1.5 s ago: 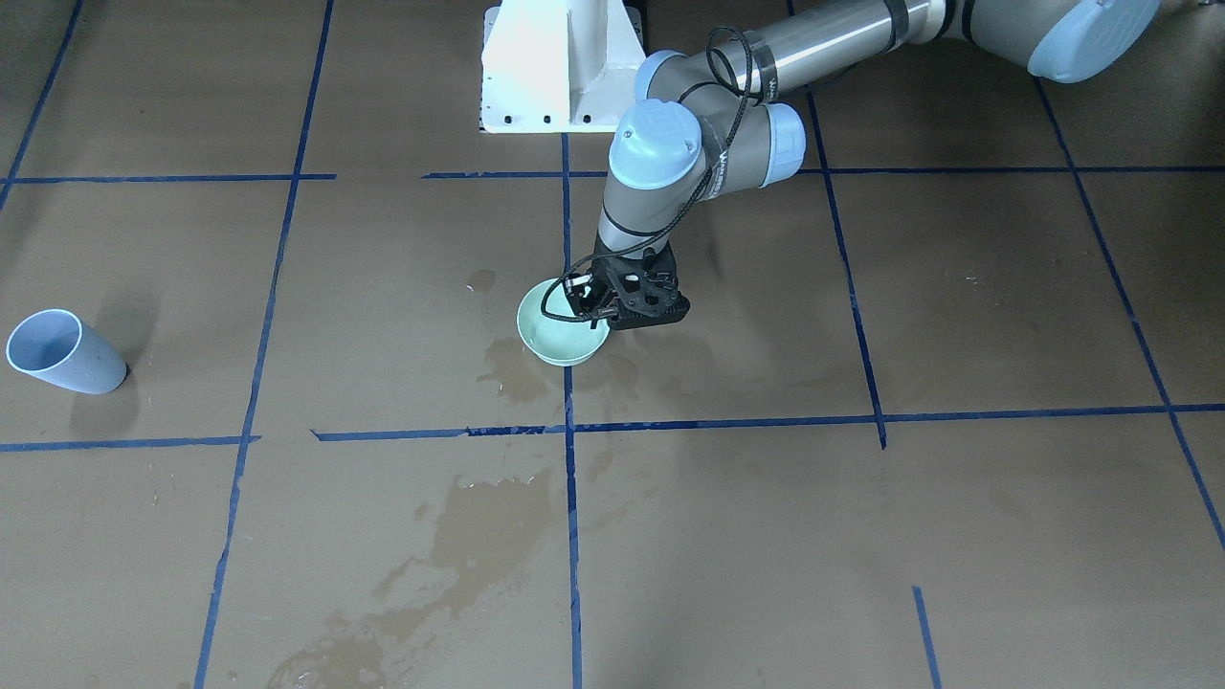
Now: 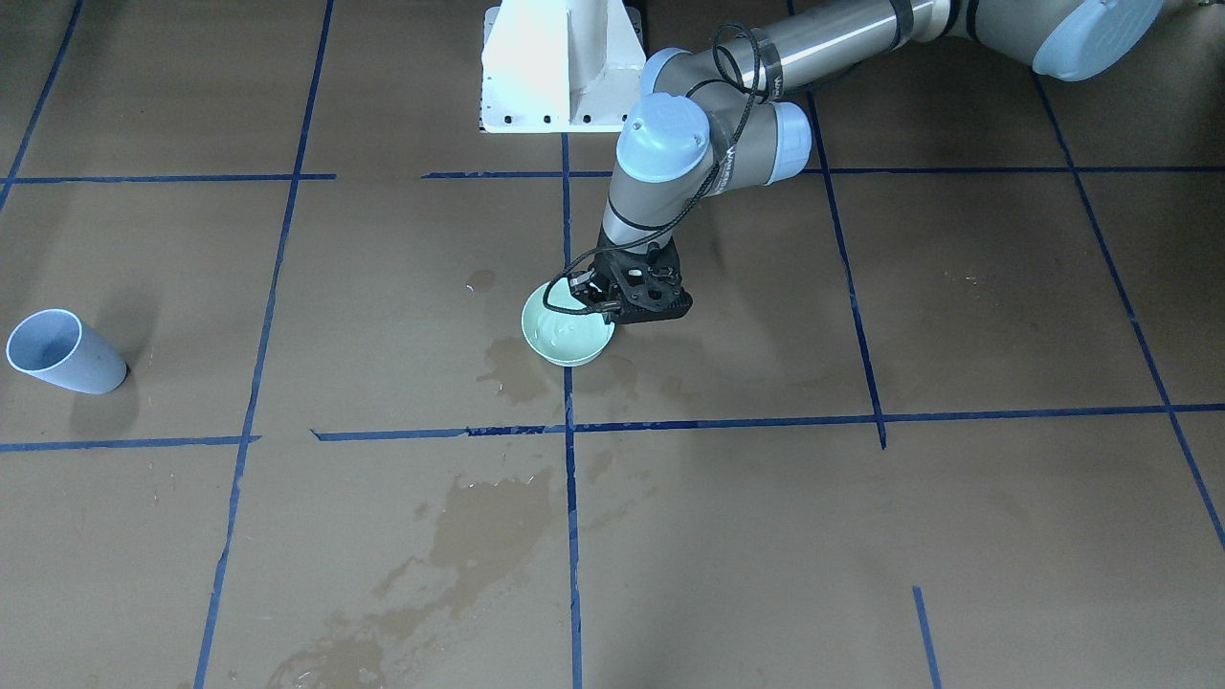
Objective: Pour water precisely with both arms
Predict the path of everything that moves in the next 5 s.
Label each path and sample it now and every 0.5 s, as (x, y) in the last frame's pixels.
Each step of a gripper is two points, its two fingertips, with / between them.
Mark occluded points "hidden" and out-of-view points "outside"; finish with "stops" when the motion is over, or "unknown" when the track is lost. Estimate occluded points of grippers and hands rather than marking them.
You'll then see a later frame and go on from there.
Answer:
pale green bowl: (567, 323) (662, 316) (758, 309) (866, 306) (946, 299) (989, 291) (994, 292) stops
robot's left gripper: (624, 313)/(622, 313) (692, 301)/(690, 301) (792, 305)/(790, 305) (896, 305)/(895, 305) (992, 298)/(990, 298) (1027, 296)/(1026, 296) (1032, 293)/(1030, 293) (1084, 298)/(1061, 296) (1168, 303)/(1113, 293) outside/(1198, 293) outside

